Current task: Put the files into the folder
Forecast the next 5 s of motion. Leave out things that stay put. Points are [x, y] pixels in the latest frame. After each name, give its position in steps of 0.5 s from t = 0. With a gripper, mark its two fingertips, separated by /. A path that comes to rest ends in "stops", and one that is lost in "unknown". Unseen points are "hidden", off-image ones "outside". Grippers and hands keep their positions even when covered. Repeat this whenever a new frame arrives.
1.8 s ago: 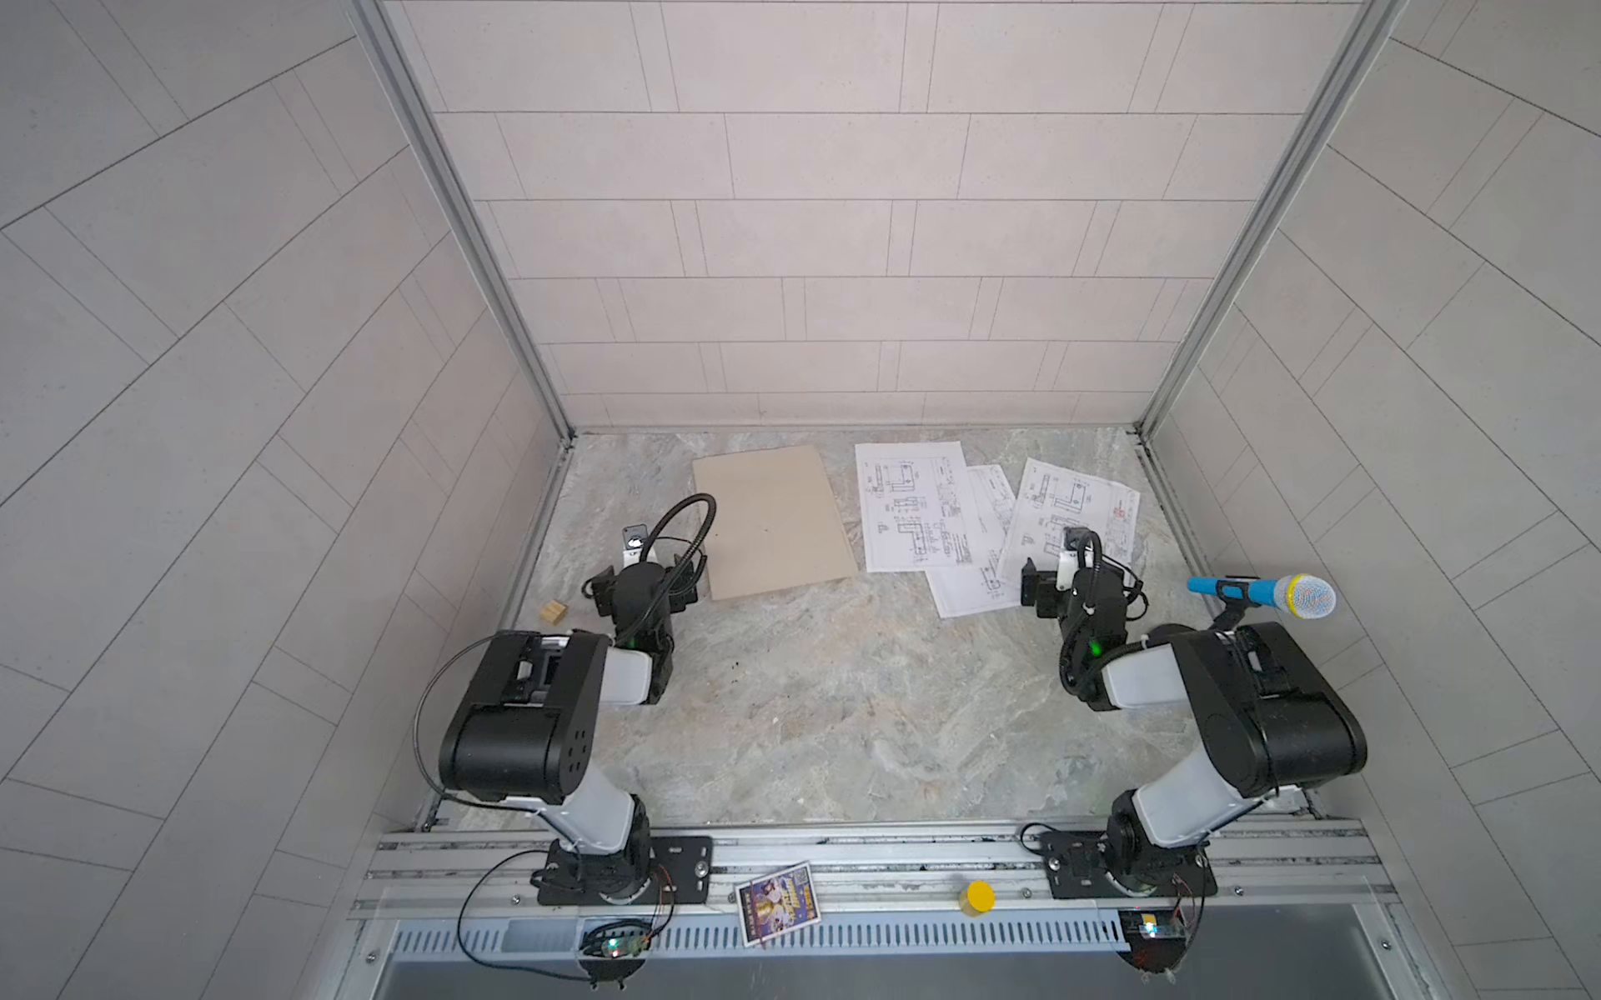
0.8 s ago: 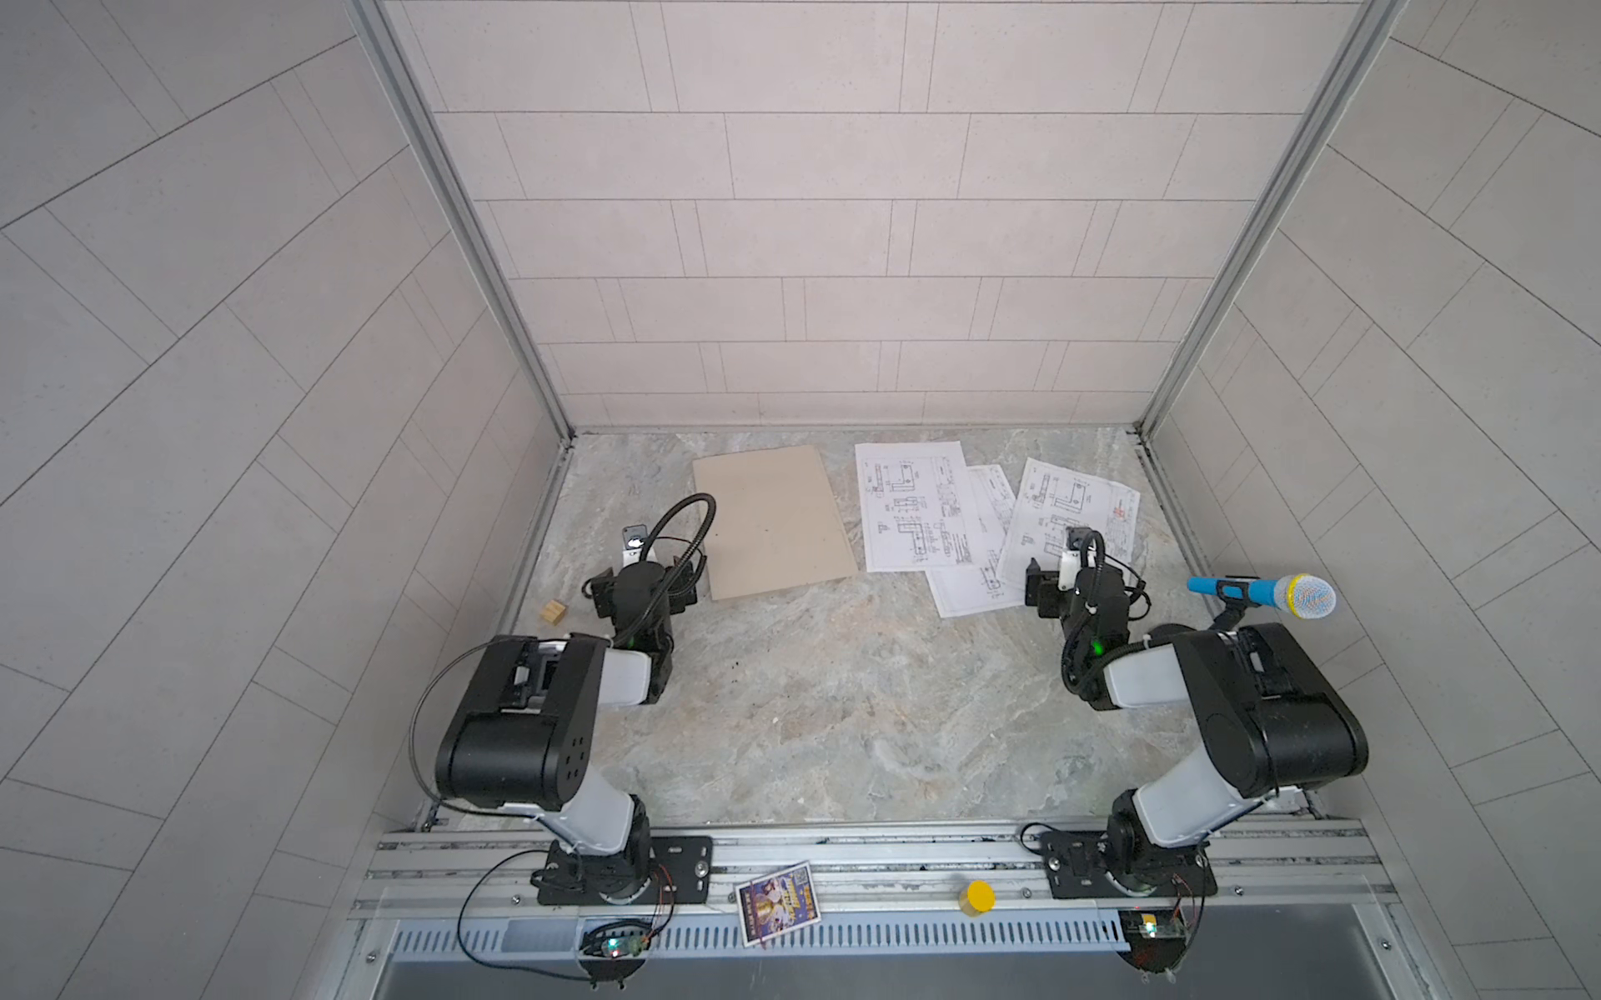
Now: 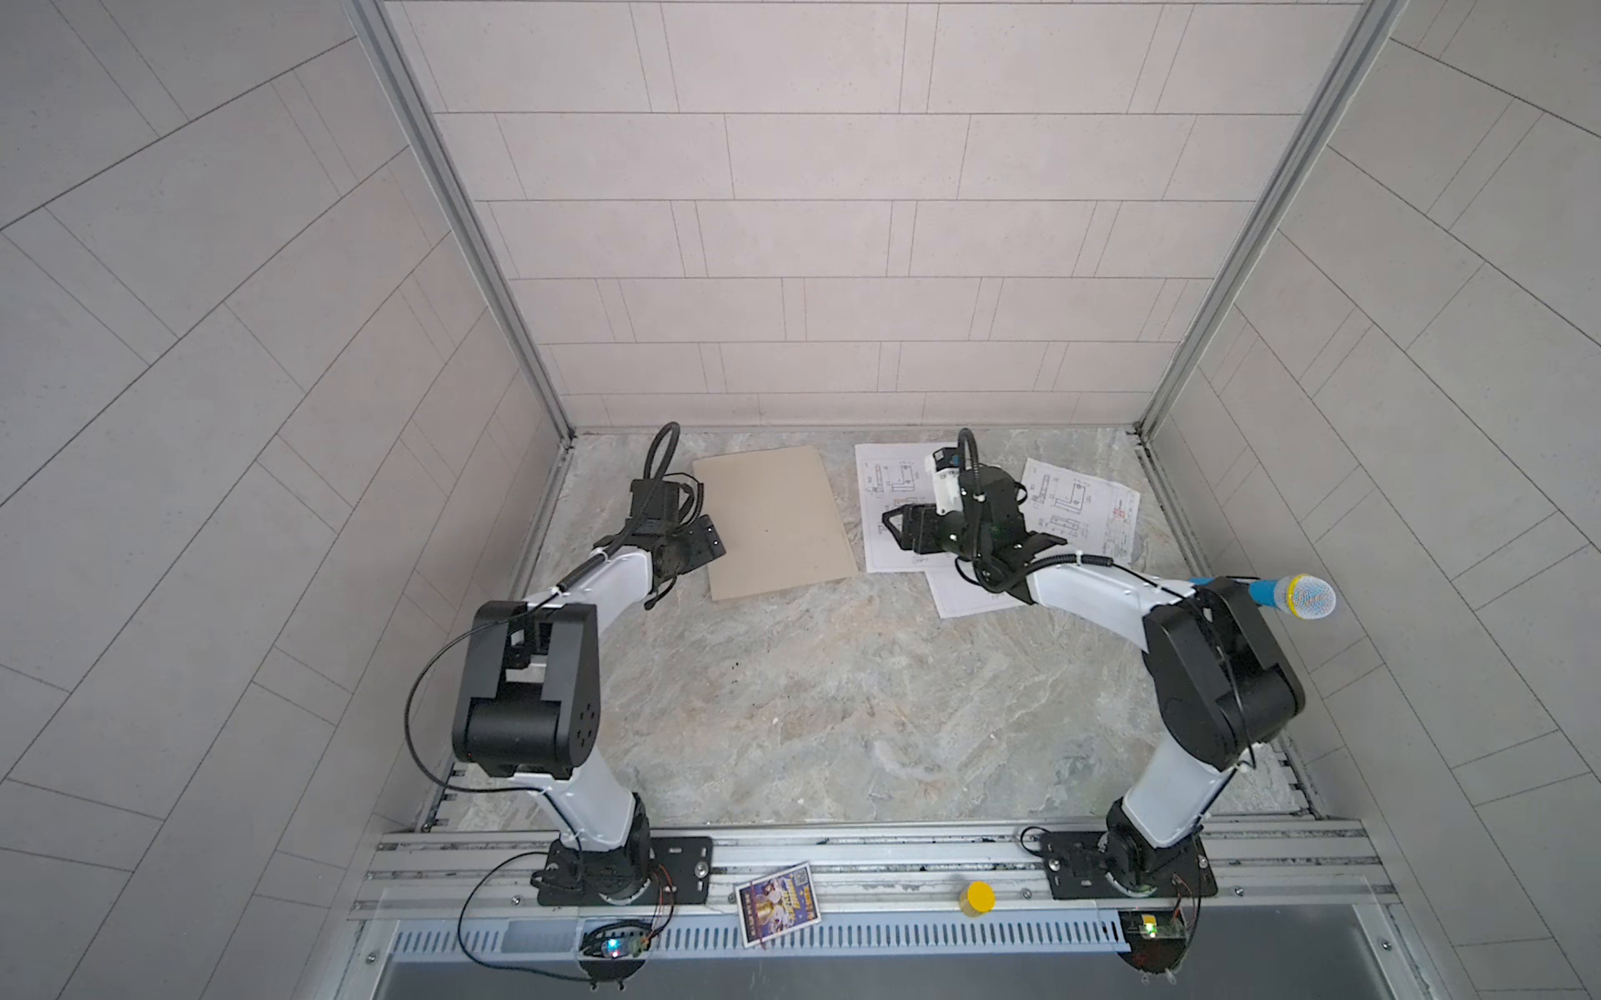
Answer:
beige cardboard folder: [773, 520] [773, 520] [773, 520] [773, 520] [772, 521] [768, 523] [764, 525] [761, 523] [757, 518] [768, 475] [821, 413]
left gripper: [718, 535]/[723, 552] [726, 541]/[735, 559] [730, 546]/[740, 563] [732, 547]/[742, 566] [733, 548]/[743, 568] [734, 550]/[743, 570] [735, 552]/[743, 572] [735, 556]/[743, 574] [719, 547]/[723, 565] [701, 497]/[704, 527] [701, 477]/[702, 511]
right gripper: [883, 515]/[888, 530] [837, 532]/[844, 542] [823, 542]/[829, 552] [821, 545]/[825, 555] [817, 547]/[822, 554] [815, 545]/[819, 551] [813, 543]/[816, 548] [807, 544]/[809, 547] [783, 525]/[784, 529] [790, 460]/[790, 465] [892, 389]/[892, 396]

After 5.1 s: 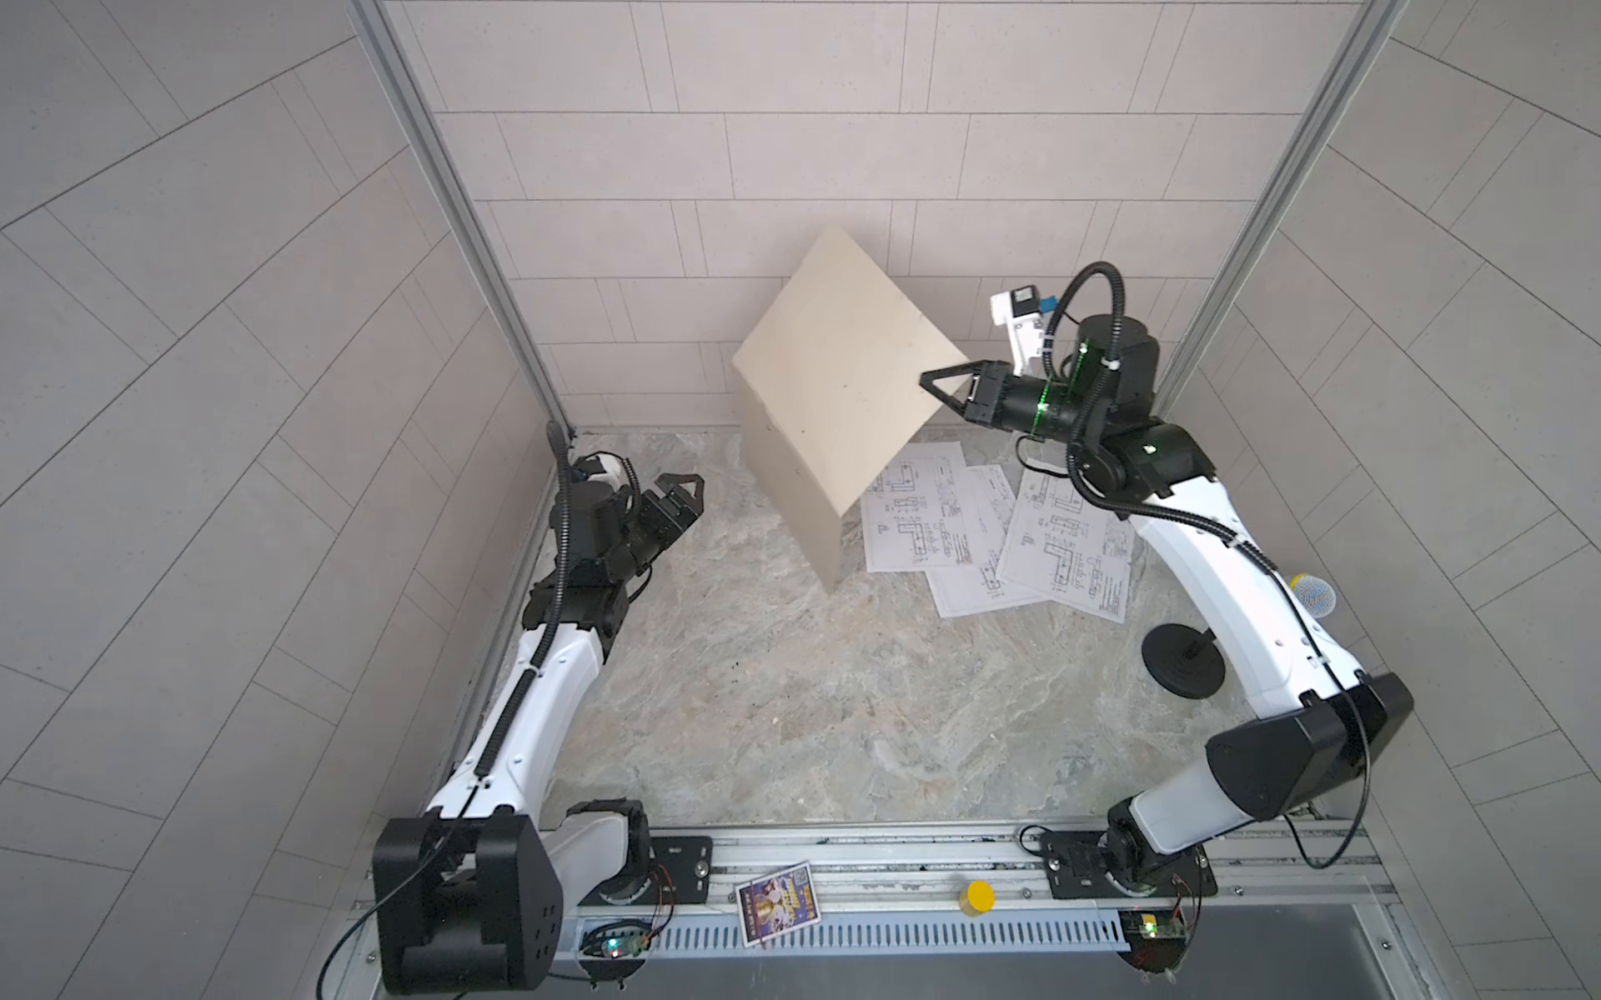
beige cardboard folder: [836, 400] [966, 391] [916, 503] [880, 559] [864, 568] [855, 576] [845, 590] stops
left gripper: [703, 477]/[703, 510] [729, 482]/[729, 514] [736, 503]/[735, 532] [740, 522]/[737, 547] [716, 531]/[714, 562] [718, 559]/[714, 583] [728, 570]/[723, 590] [726, 580]/[723, 598] [719, 587]/[717, 606] stops
right gripper: [921, 375]/[921, 382] [1015, 368]/[1018, 374] [955, 513]/[959, 520] [876, 599]/[882, 610] [803, 641]/[812, 651] [772, 654]/[780, 664] [765, 652]/[776, 665] [884, 569]/[894, 586] [968, 569]/[974, 582] stops

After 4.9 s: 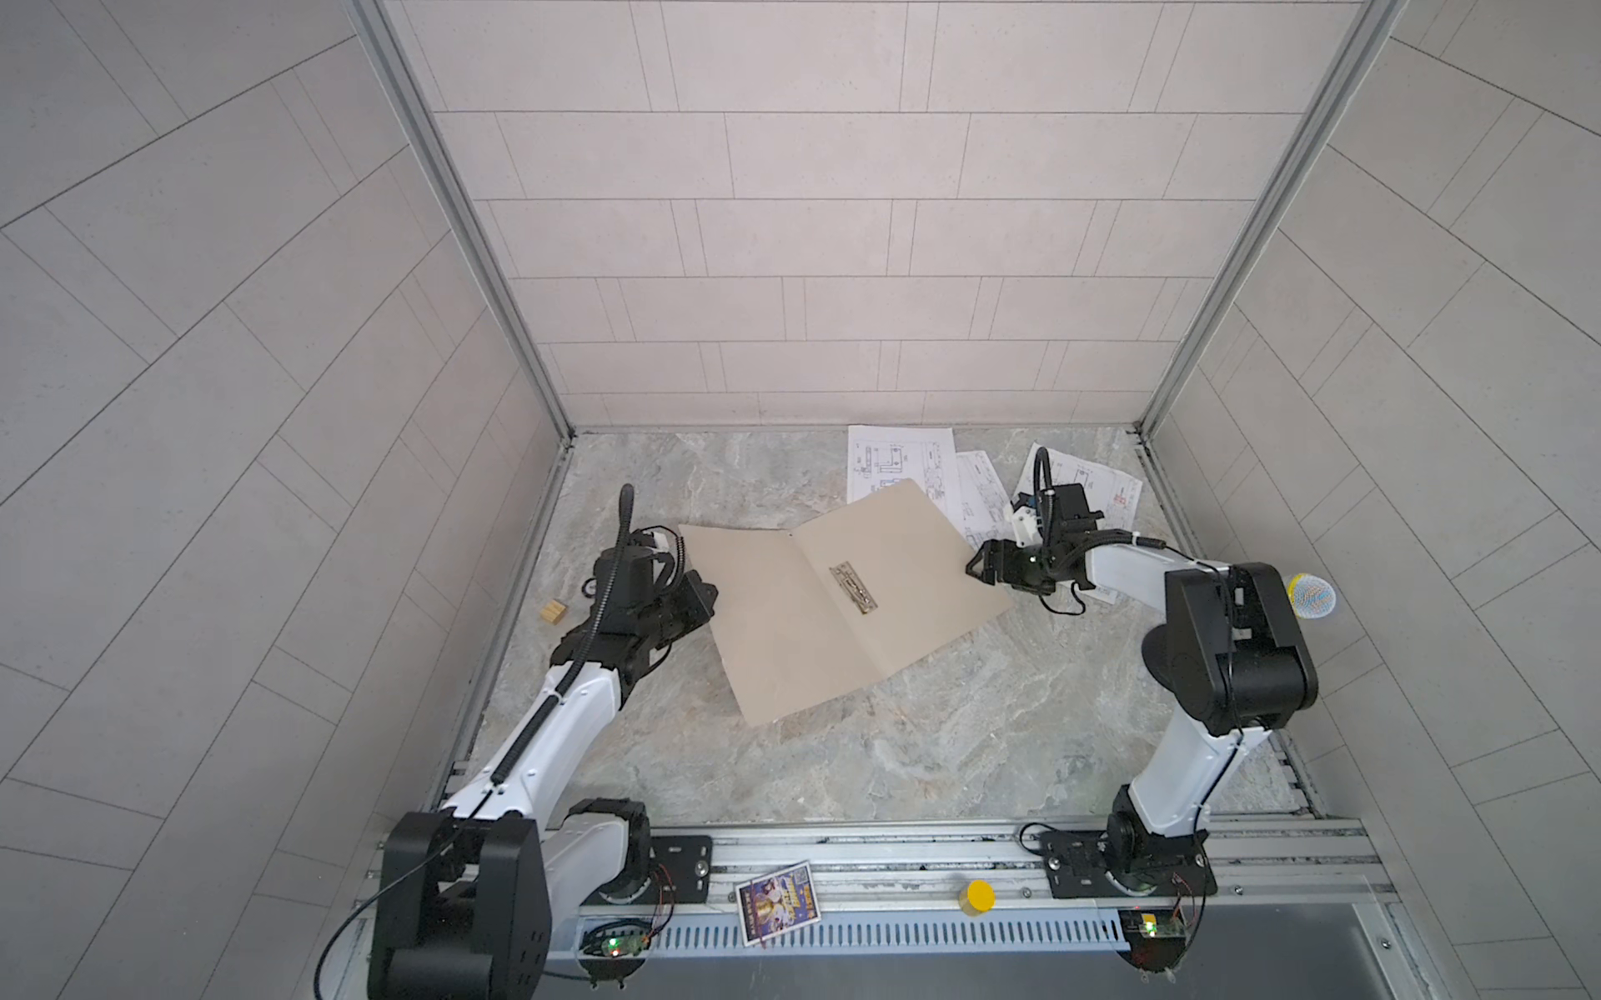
left gripper: [715, 587]/[713, 610] [718, 582]/[713, 607] [720, 572]/[715, 597] [727, 570]/[722, 592] [733, 567]/[728, 587] [770, 524]/[770, 544] [816, 487]/[816, 507] [843, 484]/[846, 504] [863, 482]/[870, 502] stops
right gripper: [966, 567]/[971, 577] [968, 575]/[971, 582] [978, 595]/[981, 602] [984, 616]/[989, 625] [991, 637]/[998, 647] [968, 561]/[977, 572] [948, 497]/[956, 510] [941, 488]/[947, 501] stops

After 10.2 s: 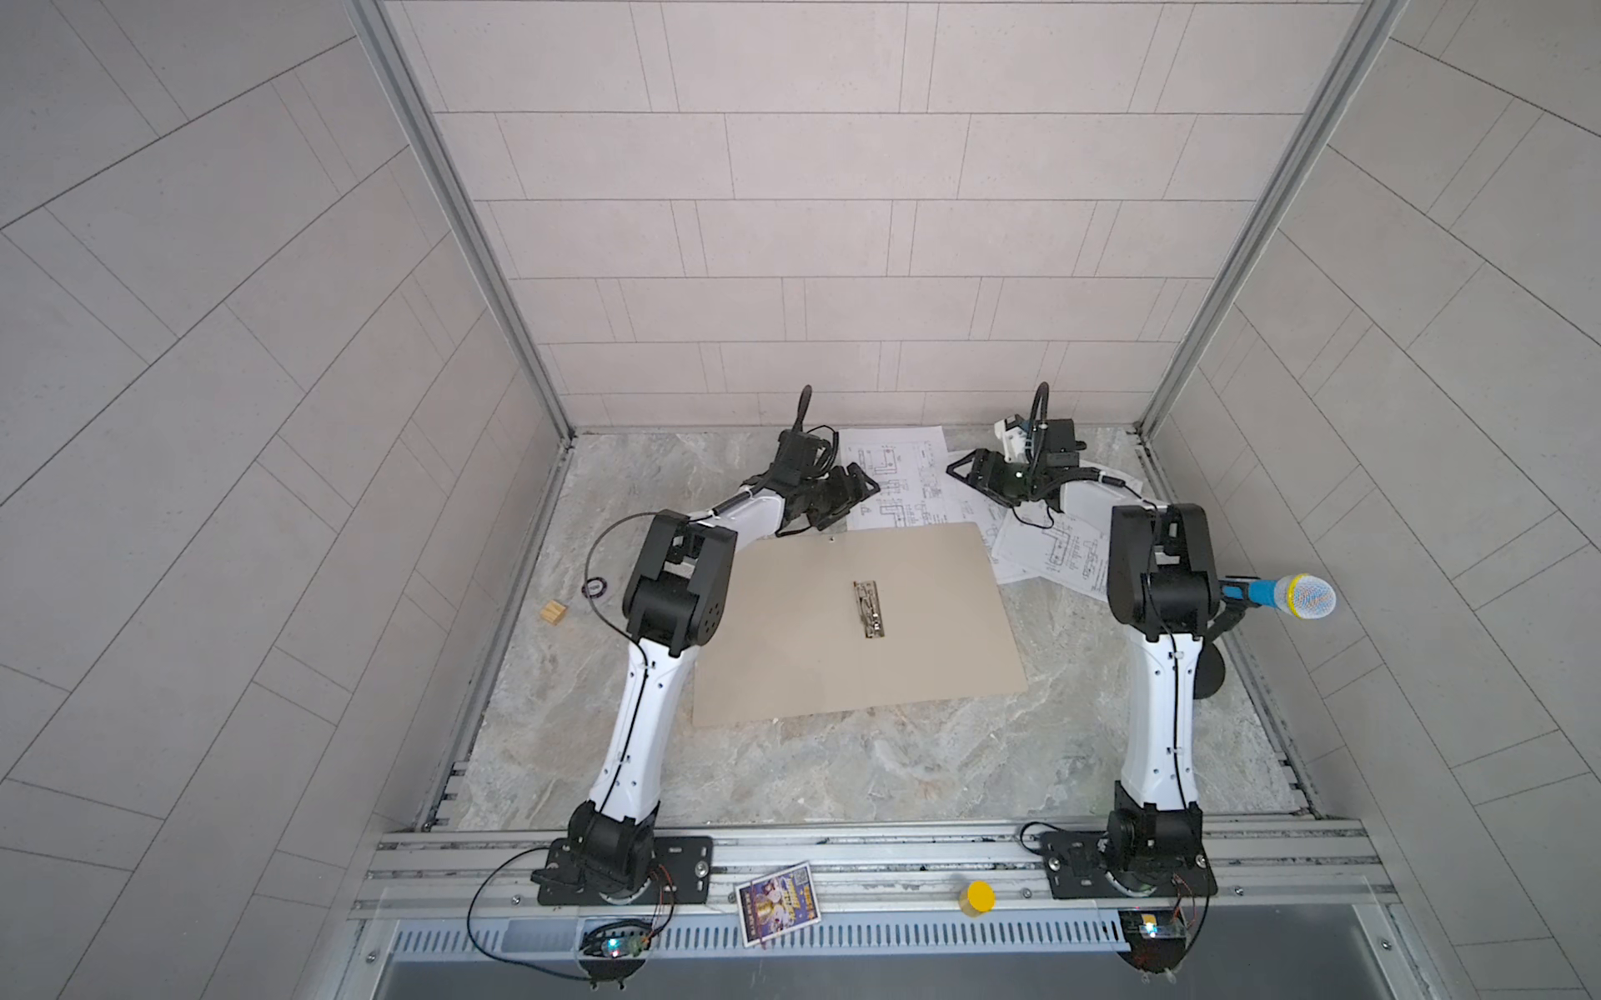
right gripper: [946, 465]/[951, 475] [936, 467]/[941, 475] [923, 467]/[928, 475] [925, 479]/[931, 487] [933, 485]/[938, 492] [936, 457]/[941, 465] [933, 460]/[941, 467] [938, 487]/[943, 495] [939, 492]/[944, 500] [940, 497]/[945, 504] [948, 510]/[959, 521]

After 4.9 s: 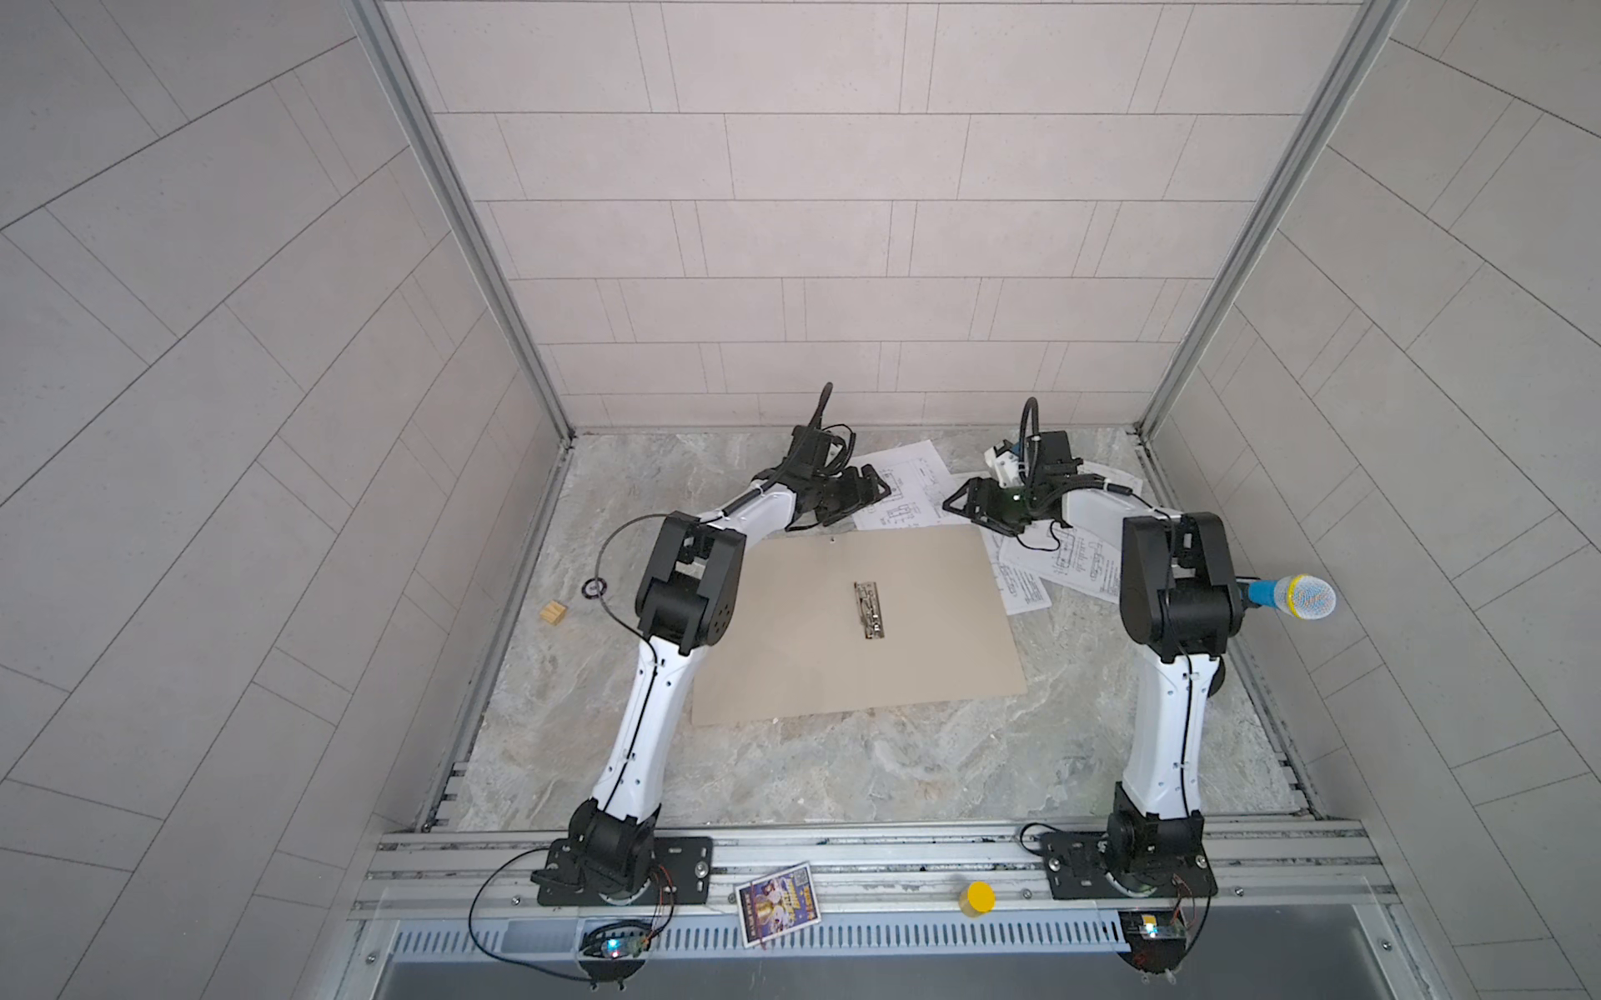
right gripper: [943, 502]/[948, 510] [963, 530]/[988, 549] [966, 537]/[996, 560] [964, 534]/[994, 558] [961, 529]/[991, 556] [959, 524]/[989, 550] [954, 515]/[985, 539] [945, 495]/[976, 514] [938, 474]/[961, 488] [935, 470]/[947, 479] [930, 485]/[938, 493]

